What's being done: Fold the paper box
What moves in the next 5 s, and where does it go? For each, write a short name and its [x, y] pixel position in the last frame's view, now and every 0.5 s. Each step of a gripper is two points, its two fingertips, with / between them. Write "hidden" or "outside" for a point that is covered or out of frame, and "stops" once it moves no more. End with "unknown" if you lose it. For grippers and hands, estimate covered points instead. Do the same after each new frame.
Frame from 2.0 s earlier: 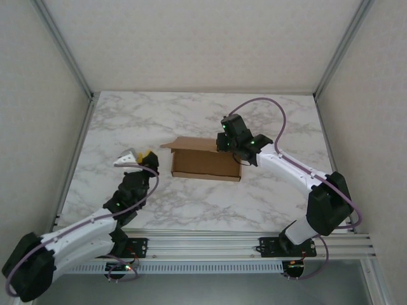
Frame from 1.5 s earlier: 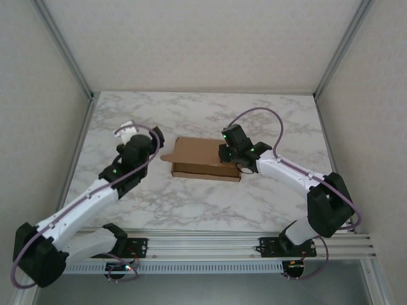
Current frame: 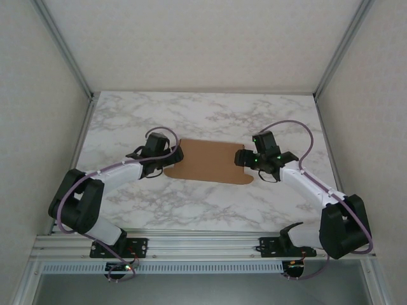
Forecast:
brown cardboard box: [210, 162] [210, 162] [210, 162] [210, 161] [209, 160] [209, 159] [208, 159] [206, 159] [205, 159] [205, 159] [204, 156]
robot's left gripper: [161, 159]/[178, 153] [163, 163]/[177, 157] [166, 161]/[177, 155] [159, 160]/[175, 153] [163, 164]/[178, 158] [169, 159]/[178, 155] [171, 158]/[176, 155] [169, 157]/[174, 155] stops
robot's right gripper: [239, 158]/[255, 162] [239, 165]/[249, 168] [240, 162]/[244, 164] [237, 162]/[247, 166] [235, 163]/[246, 167] [234, 161]/[245, 166] [239, 151]/[251, 161] [237, 154]/[247, 164] [217, 157]/[229, 154] [205, 172]/[210, 155] [201, 174]/[202, 158]

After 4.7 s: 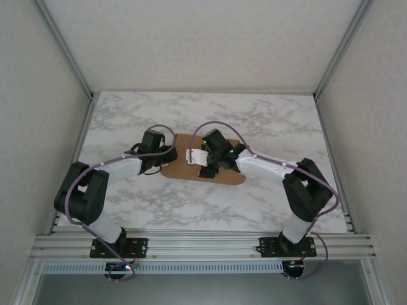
robot's right gripper: [200, 172]/[202, 155] [201, 168]/[201, 156] [201, 167]/[201, 156] [194, 165]/[200, 149] [235, 156]/[252, 153] [240, 160]/[254, 168] [232, 159]/[243, 169] [234, 159]/[245, 168] [230, 167]/[246, 164] [211, 185]/[214, 165] [203, 174]/[201, 162]

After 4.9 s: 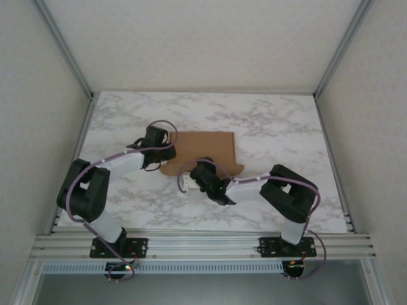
robot's left gripper: [164, 153]/[172, 151] [164, 153]/[172, 151] [164, 153]/[172, 151] [164, 153]/[172, 151] [164, 153]/[172, 151] [164, 153]/[172, 151] [165, 154]/[172, 152] [165, 154]/[173, 152] [166, 157]/[177, 154] [151, 151]/[167, 146] [153, 173]/[171, 168]
robot's right gripper: [204, 176]/[203, 161] [202, 172]/[201, 166] [200, 178]/[201, 165] [220, 151]/[231, 145] [231, 161]/[245, 166] [223, 166]/[235, 174] [221, 168]/[230, 177] [234, 164]/[249, 171] [231, 156]/[244, 161] [229, 155]/[242, 157] [228, 154]/[241, 157]

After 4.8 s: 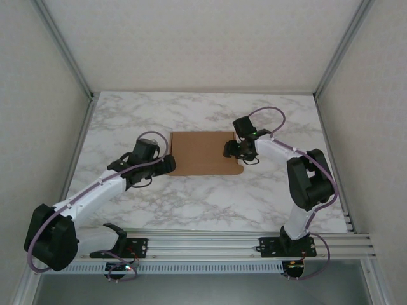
brown cardboard box: [203, 154] [202, 153] [202, 153] [201, 152] [201, 153] [202, 154] [203, 153] [202, 151] [200, 149] [199, 147] [200, 146]
robot's left gripper: [153, 167]/[171, 163] [158, 174]/[174, 169] [162, 170]/[177, 165] [169, 170]/[184, 166] [164, 168]/[179, 164] [157, 150]/[169, 146] [166, 151]/[172, 149] [167, 147]/[169, 146] stops
robot's right gripper: [228, 154]/[241, 157] [227, 154]/[240, 156] [226, 154]/[240, 156] [225, 153]/[238, 156] [226, 153]/[240, 156] [229, 154]/[243, 158] [227, 150]/[238, 156] [226, 151]/[237, 158] [224, 147]/[236, 157] [225, 145]/[236, 156] [215, 143]/[221, 151]

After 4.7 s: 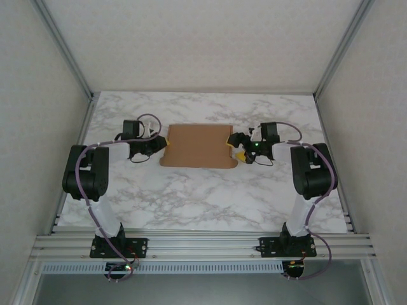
brown cardboard box: [199, 146] [201, 145] [204, 144] [206, 143] [204, 145] [199, 142] [194, 139] [194, 135] [200, 139] [203, 153] [205, 156]
robot's left gripper: [166, 145]/[167, 145] [165, 144]/[165, 144] [158, 139]/[167, 139] [184, 152]/[193, 162] [191, 153]/[198, 166] [191, 146]/[198, 158] [186, 143]/[192, 149] [181, 139]/[187, 146] [188, 134]/[194, 144] [187, 151]/[191, 161] [190, 153]/[193, 163]
robot's right gripper: [226, 143]/[234, 155] [215, 143]/[219, 149] [220, 141]/[224, 147] [220, 142]/[225, 149] [219, 143]/[223, 150] [215, 144]/[218, 152] [212, 138]/[215, 147] [219, 131]/[224, 148] [241, 133]/[255, 143] [251, 131]/[264, 140] [221, 126]/[228, 130]

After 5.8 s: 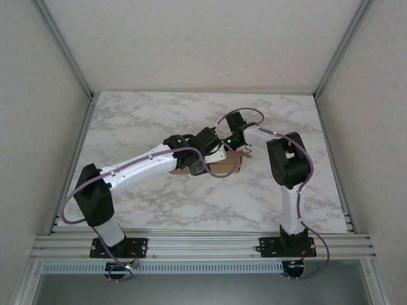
brown cardboard box: [207, 161] [208, 165] stops
robot's left gripper: [199, 152]/[203, 166] [200, 143]/[206, 159] [198, 146]/[205, 160] [196, 137]/[206, 152] [188, 122]/[188, 122] [148, 123]/[161, 128] [154, 145]/[165, 154] [148, 143]/[158, 154] [159, 146]/[166, 157] [162, 148]/[166, 156] [165, 152]/[165, 152]
robot's right gripper: [201, 156]/[205, 158] [203, 154]/[210, 157] [204, 153]/[211, 155] [205, 151]/[212, 152] [214, 139]/[221, 138] [245, 145]/[258, 137] [253, 163]/[263, 152] [259, 174]/[269, 164] [258, 184]/[267, 173] [256, 182]/[265, 172] [252, 175]/[261, 165]

